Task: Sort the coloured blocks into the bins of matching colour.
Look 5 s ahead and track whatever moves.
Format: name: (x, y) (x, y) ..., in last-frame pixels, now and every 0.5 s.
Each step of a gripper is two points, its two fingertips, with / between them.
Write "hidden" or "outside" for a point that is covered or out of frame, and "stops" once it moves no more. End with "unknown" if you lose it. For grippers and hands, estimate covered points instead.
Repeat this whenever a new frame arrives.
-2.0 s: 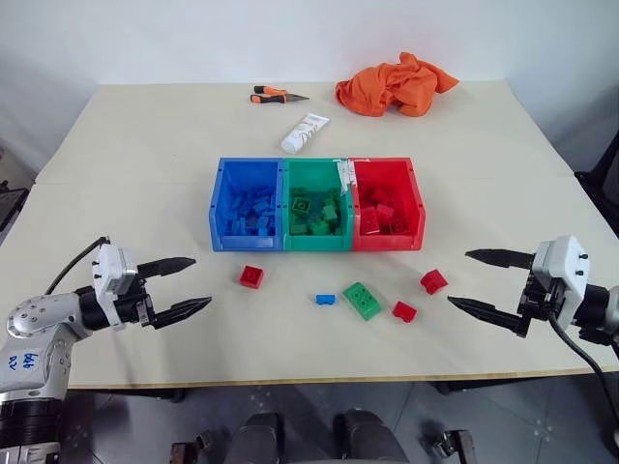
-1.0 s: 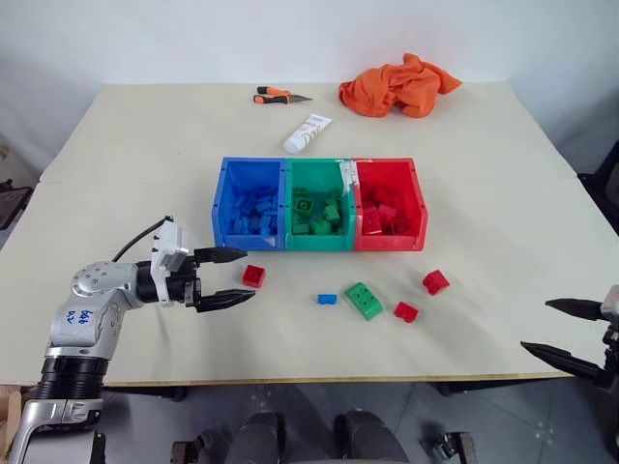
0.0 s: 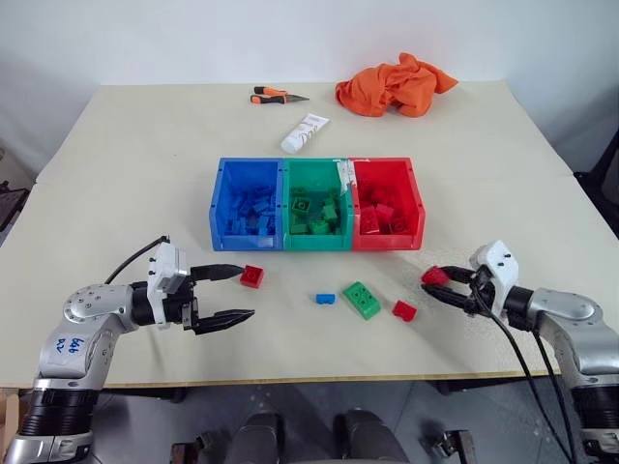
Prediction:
red square block: (434, 277) (431, 207) (402, 180) (379, 186) (366, 191) (370, 191) (368, 191) (368, 191) (370, 189) (365, 189) (370, 189)
small red block: (405, 311) (400, 309) (403, 309) (403, 309) (402, 308) (406, 311) (398, 286) (390, 192) (387, 199) (380, 197) (387, 198)
left gripper: (245, 270)/(255, 311) (246, 270)/(257, 311) (247, 269)/(258, 311) (244, 271)/(256, 312) (243, 274)/(255, 315) (244, 287)/(256, 329) (239, 289)/(254, 332) (241, 278)/(256, 320) stops
right gripper: (437, 270)/(421, 286) (429, 201)/(413, 216) (428, 204)/(413, 229) (447, 262)/(438, 300) (448, 295)/(444, 342) (403, 292)/(400, 330) (401, 278)/(396, 295) (402, 185)/(388, 207) (403, 183)/(387, 225) (443, 290)/(443, 335) (370, 277)/(367, 320)

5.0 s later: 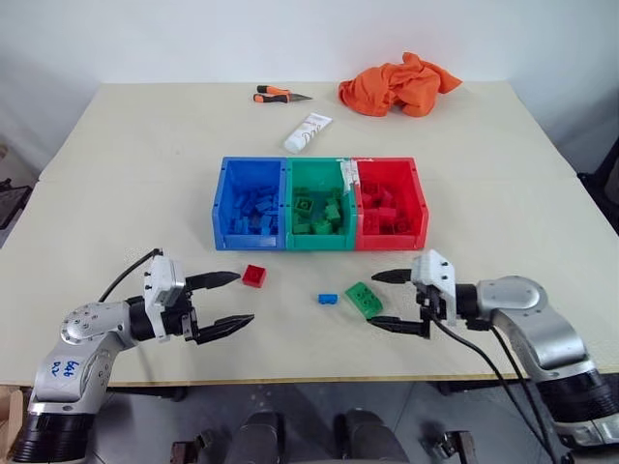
long green block: (364, 301) (355, 293) (345, 263) (322, 213) (314, 194) (309, 194) (313, 194) (307, 194) stops
small blue block: (328, 299) (324, 303) (324, 301) (324, 301) (326, 301) (323, 299) (325, 300) (305, 250) (276, 197) (265, 202) (255, 206)
left gripper: (241, 276)/(254, 316) (240, 278)/(255, 318) (240, 278)/(256, 318) (241, 275)/(257, 316) (243, 275)/(258, 314) (232, 276)/(245, 316) (229, 282)/(244, 324) (231, 280)/(247, 321) (233, 276)/(251, 317) (231, 275)/(250, 314) (229, 273)/(249, 311)
right gripper: (370, 277)/(367, 320) (364, 282)/(358, 308) (360, 254)/(351, 280) (348, 202)/(336, 239) (381, 237)/(375, 285) (421, 285)/(419, 332) (333, 279)/(331, 323) (309, 238)/(304, 266) (279, 190)/(270, 205) (291, 199)/(286, 227) (304, 208)/(302, 248)

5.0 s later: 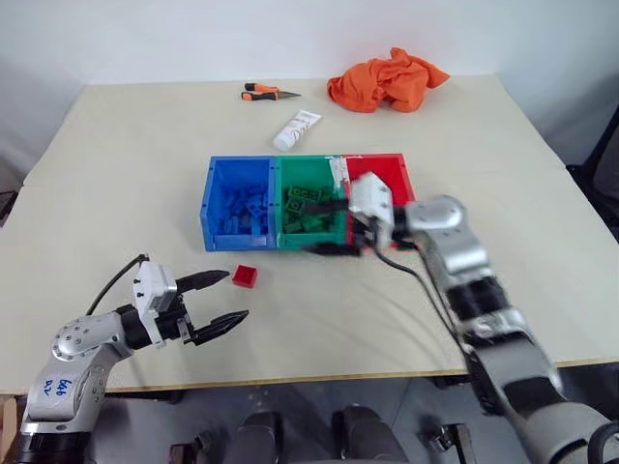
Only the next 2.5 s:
long green block: (304, 194) (304, 194) (309, 194) (313, 194) (318, 194) (323, 194)
small blue block: (255, 206) (255, 206) (260, 206) (264, 205) (269, 205) (274, 204)
red square block: (245, 276) (245, 276) (249, 275) (286, 257) (345, 228) (404, 198)
left gripper: (229, 273)/(249, 311) (185, 291)/(209, 325) (222, 275)/(249, 304) (278, 250)/(304, 276) (339, 218)/(362, 243) (401, 186)/(421, 211)
right gripper: (304, 208)/(302, 248) (383, 249)/(382, 283) (394, 256)/(392, 289) (401, 256)/(397, 289) (415, 255)/(406, 288) (429, 254)/(416, 287)

